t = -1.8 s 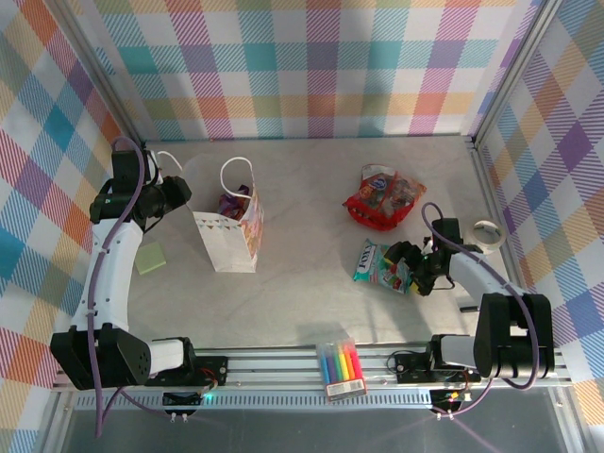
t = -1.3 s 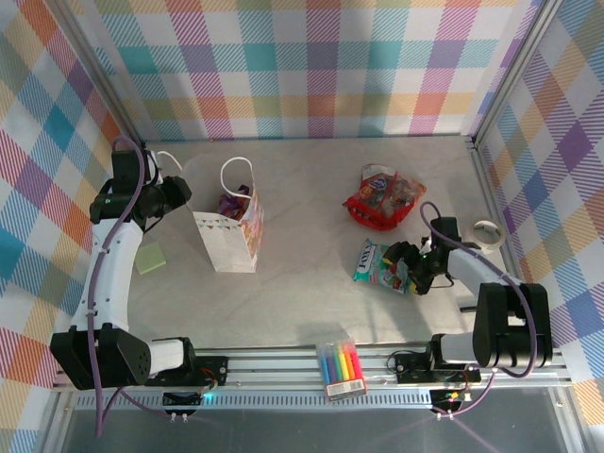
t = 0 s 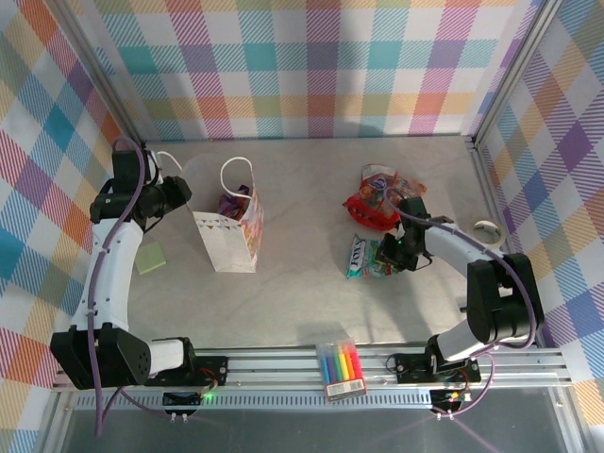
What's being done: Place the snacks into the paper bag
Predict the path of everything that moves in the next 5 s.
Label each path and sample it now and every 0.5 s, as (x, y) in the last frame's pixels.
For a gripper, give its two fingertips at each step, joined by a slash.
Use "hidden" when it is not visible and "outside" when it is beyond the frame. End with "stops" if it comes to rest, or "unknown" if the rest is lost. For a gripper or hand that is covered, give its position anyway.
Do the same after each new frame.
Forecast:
teal candy packet: (373, 258) (378, 254) (379, 237) (373, 213) (359, 184) (338, 158) (309, 134) (283, 120) (263, 119) (243, 119) (230, 126)
robot's left gripper: (175, 196)/(185, 191) (176, 196)/(186, 191) (177, 191)/(187, 185) (176, 186)/(187, 181) (173, 184)/(184, 178) (172, 182)/(183, 176) (172, 182)/(183, 175) (169, 181)/(180, 175) (166, 182)/(177, 176) (166, 184)/(177, 178) (166, 189)/(177, 183)
robot's right gripper: (379, 260)/(386, 264) (385, 256)/(390, 258) (385, 241)/(390, 243) (382, 218)/(386, 219) (369, 190)/(373, 191) (348, 155)/(353, 155) (322, 132)/(327, 131) (295, 121)/(299, 119) (266, 118)/(270, 116) (250, 119)/(254, 117) (241, 130)/(244, 128)

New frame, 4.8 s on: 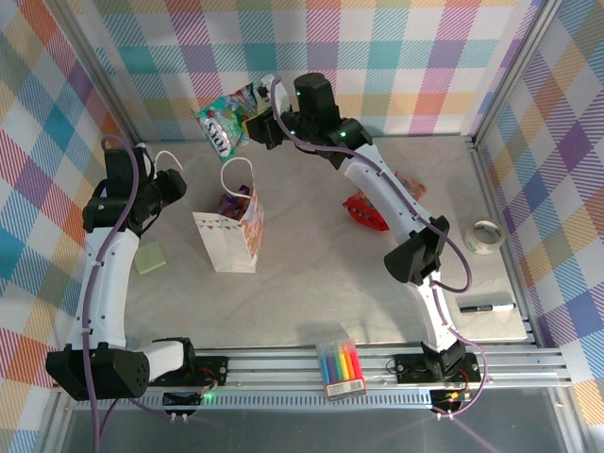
teal candy packet: (231, 119) (228, 136) (224, 154) (222, 172) (226, 189) hidden hidden hidden hidden hidden hidden
robot's left gripper: (166, 188)/(177, 182) (164, 189)/(176, 183) (164, 189)/(175, 183) (164, 189)/(175, 183) (164, 189)/(175, 183) (164, 189)/(175, 183) (164, 185)/(175, 179) (166, 180)/(178, 175) (168, 176)/(177, 172) (169, 175)/(178, 170) (169, 166)/(177, 162)
robot's right gripper: (244, 125)/(247, 123) (234, 142)/(236, 139) (234, 157)/(235, 154) (238, 170)/(239, 166) (237, 181)/(240, 165) (239, 171)/(249, 151) (244, 157)/(259, 143) (236, 177)/(251, 170) (226, 179)/(241, 176) (221, 176)/(235, 173) (224, 188)/(239, 185)

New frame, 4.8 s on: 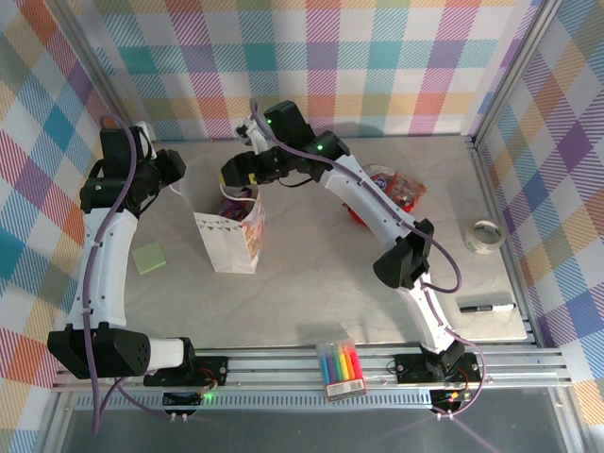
white paper bag: (226, 212) (226, 212) (226, 212) (226, 209) (240, 199) (264, 194) (271, 206) (276, 210) stops
robot's left gripper: (169, 166)/(177, 162) (169, 166)/(177, 162) (172, 162)/(174, 161) (177, 160)/(178, 159) (205, 146)/(205, 146) (233, 140)/(233, 140) (234, 158)/(234, 158) (238, 158)/(238, 158) (238, 161)/(241, 161) (229, 163)/(235, 162) (231, 166)/(238, 165)
robot's right gripper: (221, 182)/(236, 180) (218, 191)/(234, 188) (216, 188)/(222, 187) (227, 178)/(230, 177) (260, 145)/(262, 145) (288, 135)/(291, 135) (306, 166)/(310, 166) (322, 137)/(326, 137) (326, 164)/(344, 164) (370, 183)/(397, 195) (409, 186)/(425, 211)

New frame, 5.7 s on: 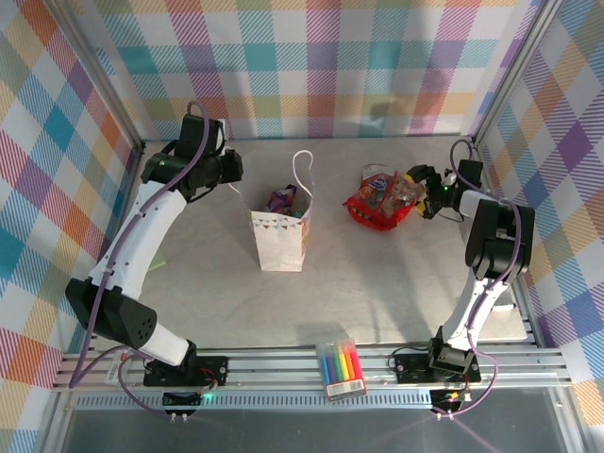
red snack packet: (383, 197) (381, 197) (381, 200) (387, 194) (394, 176) (387, 150) (371, 135) (344, 116) (324, 104) (269, 117) (261, 123)
robot's left gripper: (228, 167)/(235, 166) (230, 169)/(237, 168) (228, 168)/(235, 167) (221, 172)/(229, 171) (219, 173)/(227, 172) (220, 170)/(228, 169) (219, 170)/(227, 169) stops
robot's right gripper: (406, 177)/(414, 202) (397, 177)/(404, 199) (391, 185)/(394, 190) (396, 178)/(400, 181) (399, 157)/(403, 158) (394, 130)/(398, 131) (378, 111)/(383, 111) (348, 97)/(353, 97) (335, 83)/(338, 84) (282, 94)/(285, 94) (267, 101)/(270, 101)

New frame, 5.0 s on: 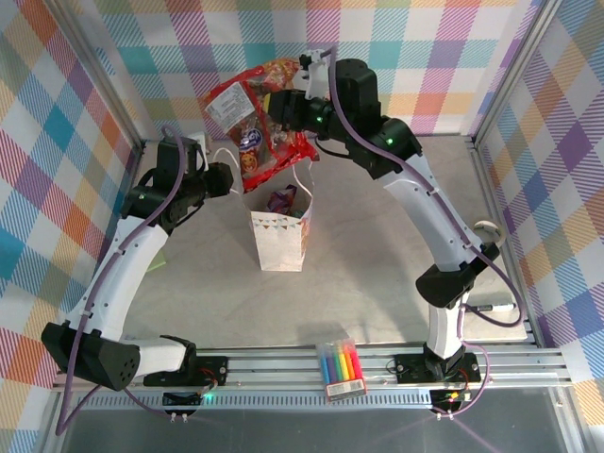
red snack packet: (261, 123) (270, 132) (278, 142) (285, 150) (291, 158) (295, 164) (295, 161) (286, 157) (281, 163) (282, 172) (287, 175)
robot's right gripper: (267, 100)/(270, 101) (254, 99)/(257, 98) (270, 115)/(273, 115) (289, 129)/(292, 129) (294, 139)/(297, 139) (290, 144)/(294, 143) (291, 140)/(294, 139) (283, 132)/(286, 132) (280, 135)/(283, 135) (275, 145)/(280, 145) (291, 149)/(295, 149)

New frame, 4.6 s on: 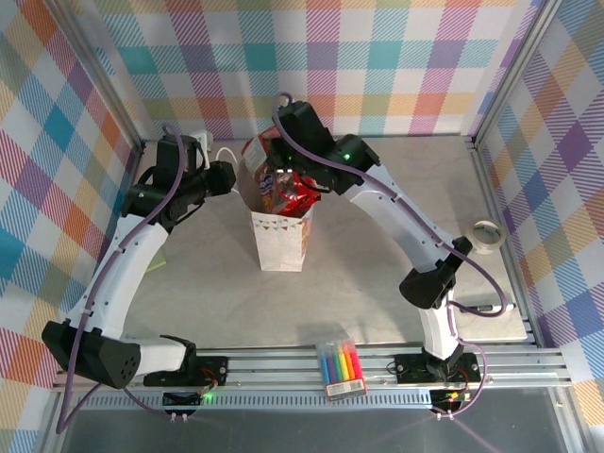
red snack packet: (282, 174) (288, 175) (292, 177) (286, 177) (280, 178) (275, 179) (271, 181) (270, 183) (265, 183) stops
robot's left gripper: (221, 173)/(229, 172) (219, 173)/(227, 171) (220, 173)/(228, 171) (221, 174)/(229, 171) (225, 174)/(233, 172) (226, 175)/(234, 173) (229, 177)/(237, 175) (229, 177)/(237, 175) (228, 172)/(237, 170) (231, 170)/(239, 168) (238, 163)/(242, 163)
robot's right gripper: (278, 148)/(282, 148) (292, 149)/(296, 149) (290, 157)/(294, 156) (277, 159)/(281, 159) (277, 157)/(281, 157) (271, 151)/(274, 153) (268, 154)/(271, 156) (265, 161)/(281, 169) (301, 137)/(325, 141) (287, 157)/(308, 160) (279, 168)/(286, 170)

